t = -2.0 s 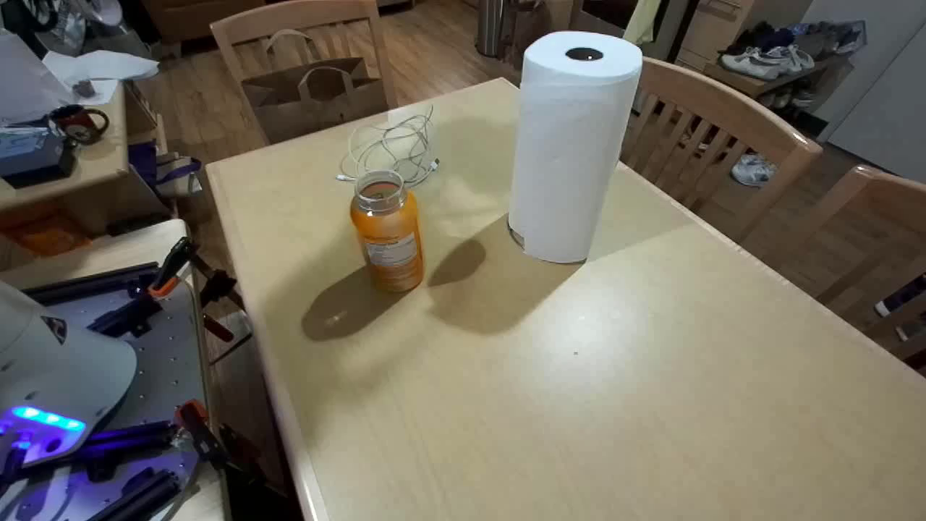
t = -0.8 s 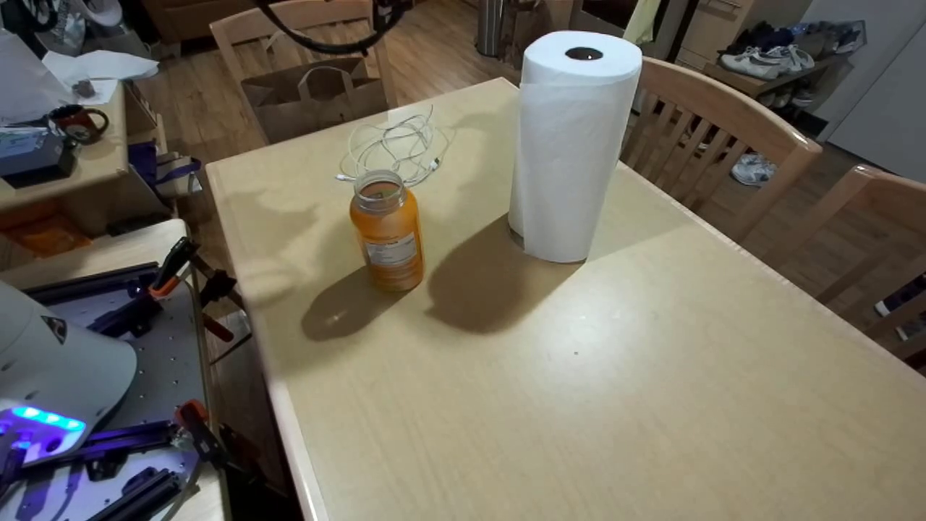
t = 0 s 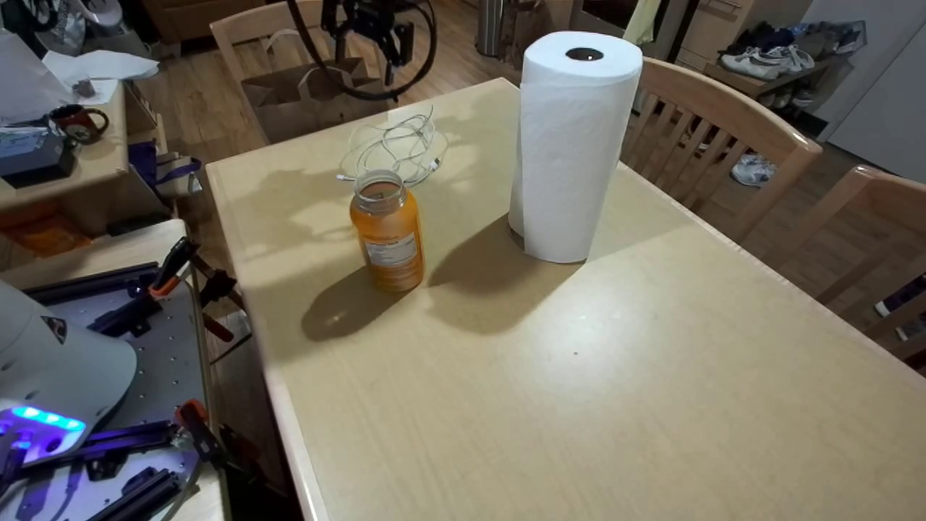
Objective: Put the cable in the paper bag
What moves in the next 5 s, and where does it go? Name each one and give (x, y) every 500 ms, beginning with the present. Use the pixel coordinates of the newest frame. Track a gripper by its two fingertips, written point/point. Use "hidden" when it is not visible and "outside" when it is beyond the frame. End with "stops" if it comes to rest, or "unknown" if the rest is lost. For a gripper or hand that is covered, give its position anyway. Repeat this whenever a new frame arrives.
white cable: (391, 151) (391, 151) (391, 151) (391, 151) (391, 151) (381, 147) (372, 144) (361, 143) (345, 146) (336, 151) (333, 156)
gripper: (387, 85)/(343, 65) (408, 126)/(365, 120) (431, 112)/(389, 116) (448, 124)/(407, 128) (435, 147)/(399, 145) (422, 146)/(406, 143) (405, 133)/(404, 133) (341, 106)/(340, 105) (321, 120)/(319, 119) (315, 144)/(313, 142) (322, 157)/(299, 143)

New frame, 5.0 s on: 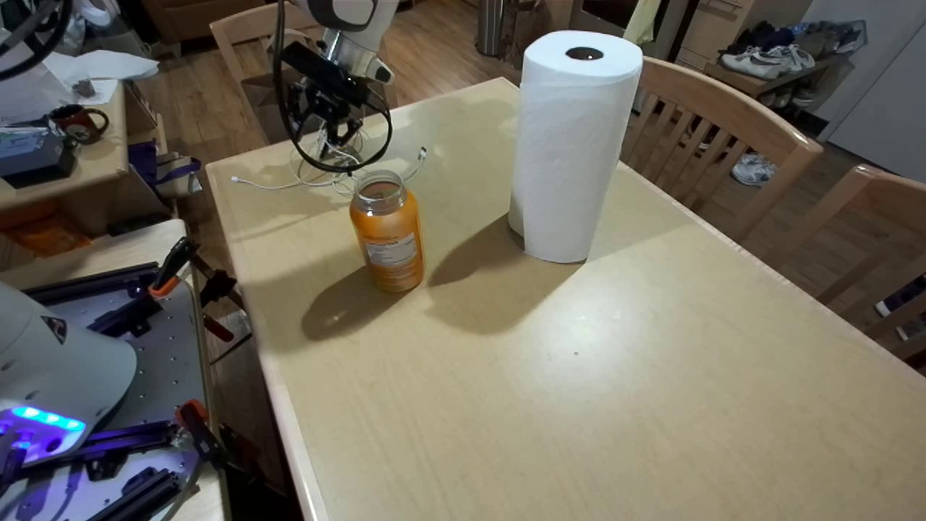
white cable: (333, 156) (333, 159) (337, 161) (337, 162) (336, 163) (331, 155) (341, 148) (368, 128) (372, 116) (371, 105) (374, 116)
gripper: (322, 157)/(299, 143) (342, 163)/(303, 140) (349, 169)/(310, 149) (352, 175)/(317, 157) (343, 174)/(326, 166) (333, 167)/(331, 166) (346, 158)/(344, 158) (371, 93)/(369, 92) (371, 39)/(370, 39) outside (369, 34)/(366, 35)

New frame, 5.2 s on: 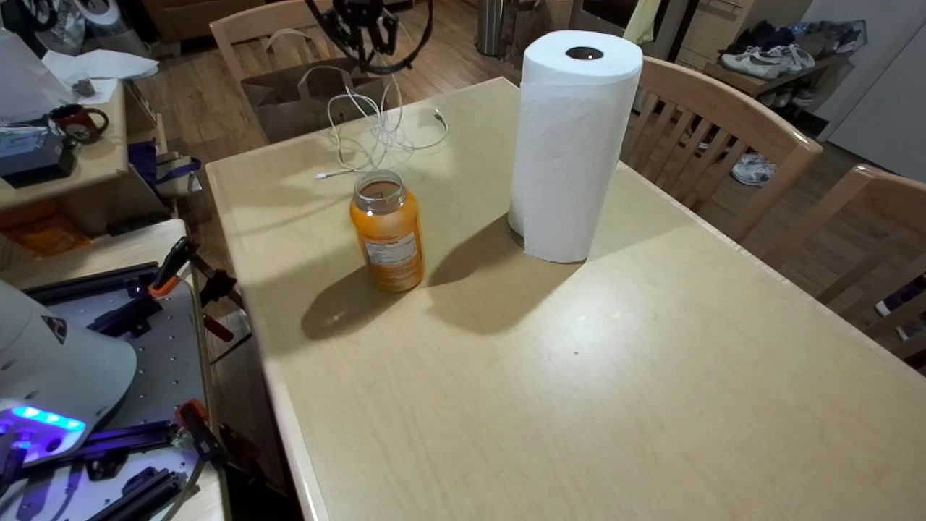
white cable: (376, 122) (377, 137) (380, 142) (382, 143) (383, 142) (383, 142) (383, 140) (385, 139) (388, 140) (394, 120) (399, 76)
gripper: (368, 71)/(366, 71) (362, 129)/(343, 124) (373, 133)/(335, 122) (393, 132)/(352, 127) (413, 136)/(373, 135) (408, 141)/(368, 140) (406, 145)/(377, 144) (397, 144)/(387, 144) (393, 143)/(391, 143) (403, 123)/(401, 123) (405, 32)/(403, 32)

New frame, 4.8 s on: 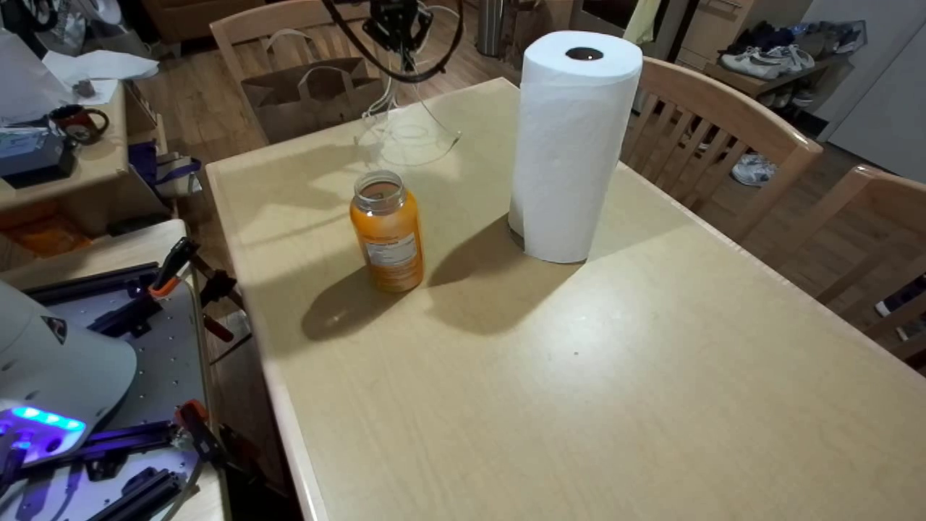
white cable: (404, 90) (392, 57) (373, 36) (360, 26) (340, 17) (333, 14) (325, 11) (285, 21) (278, 29) stops
gripper: (411, 69)/(409, 70) outside outside outside outside outside outside outside outside outside outside

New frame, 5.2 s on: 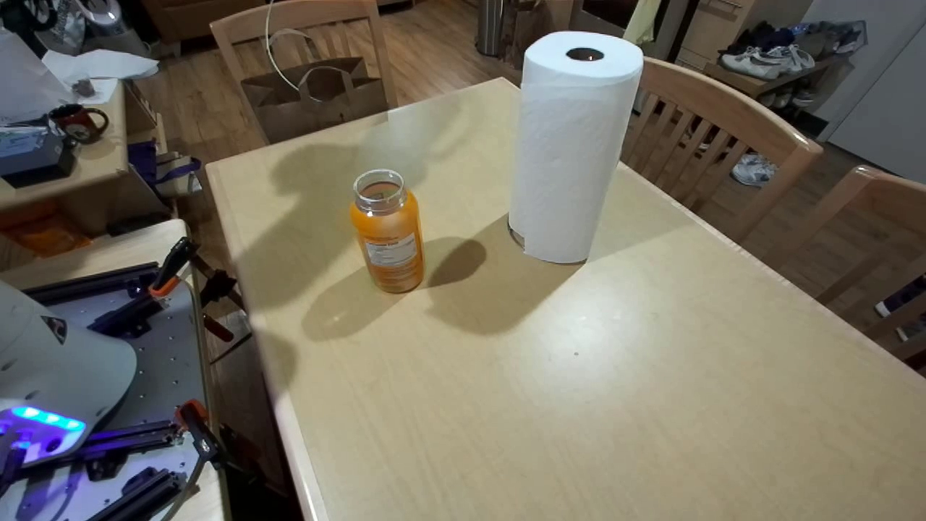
white cable: (281, 30) (285, 32) (289, 34) (309, 39) (320, 42) (318, 51) (321, 68) (324, 80) (337, 86) (329, 86) (318, 84)
gripper: outside outside outside outside outside (331, 21)/(330, 20) (337, 50)/(335, 50) (343, 83)/(342, 83) (368, 85)/(367, 85) (361, 61)/(359, 62) (327, 64)/(325, 64)

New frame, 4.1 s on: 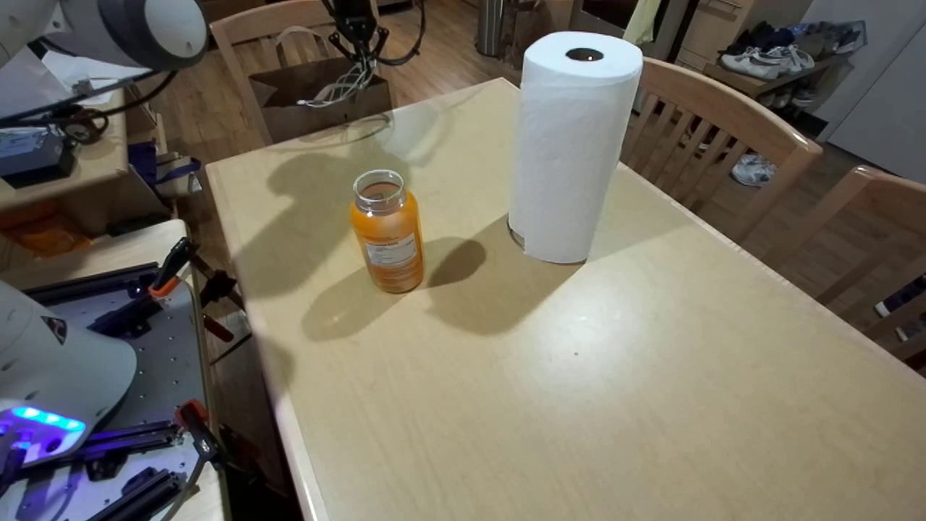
white cable: (339, 87) (328, 85) (317, 84) (307, 83) (307, 85) (302, 84) (301, 80) (304, 87) (306, 95) (320, 96) hidden
gripper: (370, 80)/(369, 80) (357, 62)/(356, 62) (322, 64)/(320, 64) (309, 78)/(308, 77) (307, 84)/(306, 83) (298, 77)/(297, 77) (296, 73)/(295, 73) (295, 90)/(294, 90) (306, 101)/(303, 101) (326, 101)/(307, 98) (348, 84)/(312, 80)

